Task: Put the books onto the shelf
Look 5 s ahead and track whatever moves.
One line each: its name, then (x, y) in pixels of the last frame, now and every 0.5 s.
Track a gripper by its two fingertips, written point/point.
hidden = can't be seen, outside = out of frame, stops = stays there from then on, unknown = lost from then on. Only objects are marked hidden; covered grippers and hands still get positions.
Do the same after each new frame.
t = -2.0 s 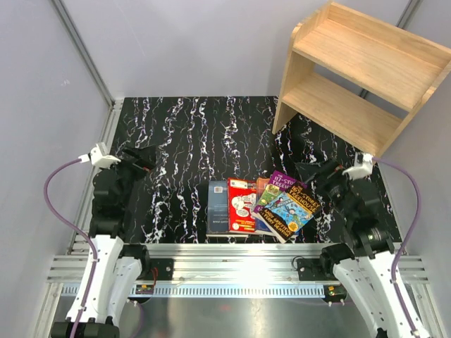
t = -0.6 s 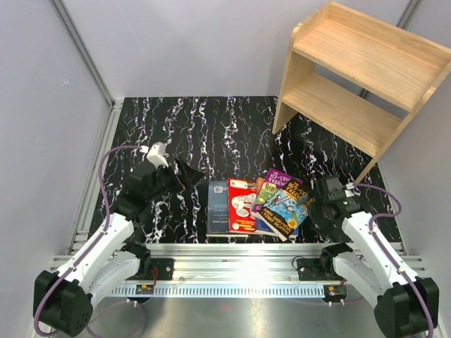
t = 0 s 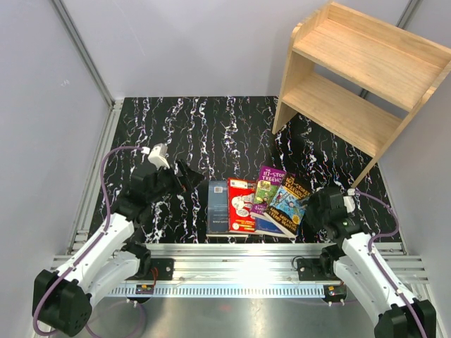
black and orange Treehouse book: (288, 204) (281, 197) (296, 205) (314, 210) (320, 211) stops
purple Treehouse book: (271, 194) (266, 190) (267, 191) (267, 191) (267, 191) (265, 190) (264, 186) (268, 181) (279, 174) (291, 157) (307, 81)
robot's left gripper: (186, 179)/(203, 176) (188, 184)/(207, 181) (204, 183)/(222, 183) (221, 178)/(239, 180) (226, 176)/(244, 178) (243, 182)/(263, 184) (256, 185)/(259, 185) (261, 175)/(264, 175) (273, 166)/(275, 165) (260, 157)/(272, 159) (212, 175)/(230, 178)
robot's right gripper: (298, 201)/(306, 217) (302, 202)/(302, 202) (309, 188)/(309, 188) (293, 194)/(307, 213) (280, 183)/(294, 200) (276, 182)/(283, 191) (276, 183)/(277, 185) (275, 183)/(285, 196) (275, 183)/(276, 188) (287, 179)/(288, 180) (315, 76)/(319, 78)

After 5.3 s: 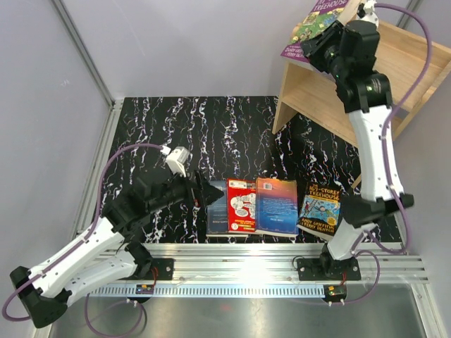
purple Treehouse book: (319, 30) (363, 25) (339, 21) (320, 41) (332, 37) (332, 40) (339, 49) (348, 58) (351, 60) (351, 60) (347, 56)
robot's left gripper: (205, 189)/(223, 192) (204, 195)/(223, 198) (206, 195)/(224, 198) (207, 195)/(226, 198) (206, 197)/(225, 199) (206, 197)/(225, 199) (203, 198)/(221, 200) (202, 201)/(220, 202) (205, 204)/(223, 205) stops
robot's right gripper: (305, 44)/(310, 48) (341, 34)/(344, 41) (320, 34)/(321, 40) (306, 47)/(307, 54) (317, 38)/(318, 48) (321, 18)/(323, 46) (327, 34)/(333, 62) (333, 51)/(346, 77) (345, 71)/(358, 97) (360, 69)/(367, 83) (363, 64)/(369, 75)

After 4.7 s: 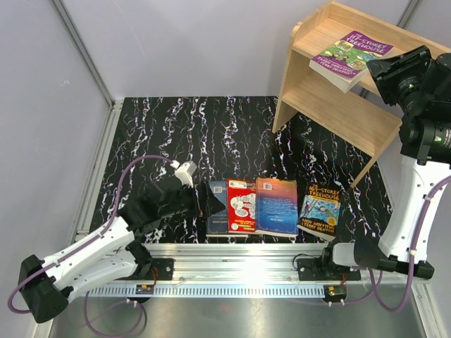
purple Treehouse book: (351, 60) (344, 52) (337, 44) (332, 38) stops
red book: (244, 206) (244, 206) (244, 206) (244, 206) (244, 206) (244, 206) (247, 188) (250, 164) (255, 150) (260, 151) (262, 148)
robot's left gripper: (206, 206)/(224, 206) (206, 206)/(224, 207) (205, 209)/(224, 209) (207, 210)/(227, 210) (207, 208)/(226, 209) (212, 215)/(231, 213) (240, 212)/(244, 211) (236, 192)/(239, 192) (248, 159)/(251, 159) (254, 159)/(256, 159) (255, 156)/(257, 156)
robot's right gripper: (370, 62)/(376, 74) (361, 65)/(367, 77) (358, 55)/(361, 62) (344, 48)/(346, 52) (343, 34)/(349, 50) (358, 81)/(372, 102) (358, 117)/(377, 137) (312, 148)/(323, 160) (298, 155)/(304, 164) (280, 155)/(291, 159) (278, 150)/(271, 156)

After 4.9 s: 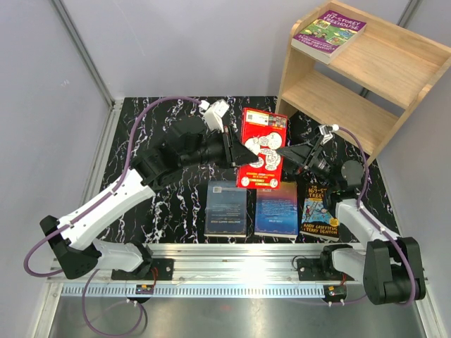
red book: (261, 149) (263, 143) (279, 117) (314, 39) (333, 36) (335, 34) (332, 30) stops
robot's left gripper: (255, 157)/(257, 157) (256, 155)/(258, 155) (240, 140)/(258, 140) (200, 175)/(222, 176) (194, 185)/(215, 186) (198, 190)/(220, 191) (199, 193)/(221, 193) (200, 194)/(221, 194) (201, 209)/(223, 207) (205, 210)/(225, 208) (202, 203)/(221, 200)
robot's right gripper: (278, 150)/(271, 157) (278, 156)/(277, 156) (294, 125)/(295, 124) (331, 36)/(334, 39) (350, 41)/(351, 46) (349, 30)/(350, 34) (347, 20)/(355, 46) (347, 68)/(364, 90) (258, 185)/(278, 193) (238, 193)/(255, 201) (226, 193)/(241, 200)

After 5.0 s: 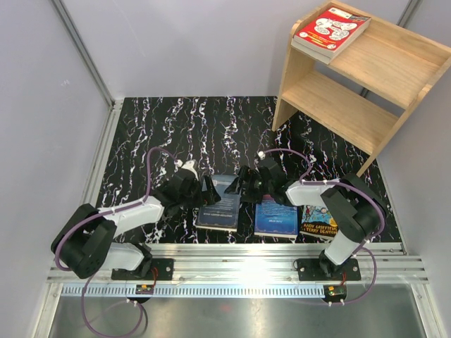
dark grey-blue book: (220, 202) (221, 203) (221, 203) (222, 202) (223, 203) (225, 205) (227, 207) (228, 208) (226, 205) stops
robot's right gripper: (225, 192)/(240, 199) (226, 195)/(241, 201) (224, 197)/(239, 204) (223, 192)/(230, 195) (231, 197)/(235, 199) (244, 162)/(245, 162) (239, 209)/(260, 216) (227, 204)/(245, 213) (227, 203)/(244, 210) (227, 199)/(243, 206) (234, 203)/(235, 203)

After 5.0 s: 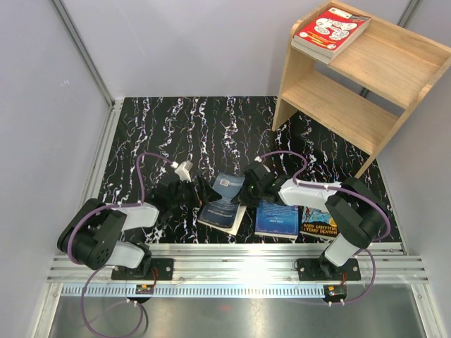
dark grey-blue book: (225, 203) (236, 194) (268, 111) (339, 40) (346, 30) (346, 25) (344, 24) (342, 26) (341, 29) (341, 25) (337, 21)
robot's left gripper: (207, 200)/(221, 197) (207, 207)/(220, 204) (205, 210)/(217, 208) (205, 210)/(217, 208) (204, 212)/(217, 210) (204, 213)/(216, 210) (204, 212)/(216, 210) (205, 211)/(216, 209) (205, 210)/(216, 208) stops
robot's right gripper: (234, 203)/(235, 203) (240, 189)/(242, 190) (282, 83)/(284, 84) (341, 44)/(344, 45) (355, 33)/(357, 35) (360, 23)/(362, 25) (351, 12)/(363, 29) (354, 28)/(355, 30) (351, 31)/(352, 34) (356, 27)/(357, 30) (347, 13)/(351, 28)

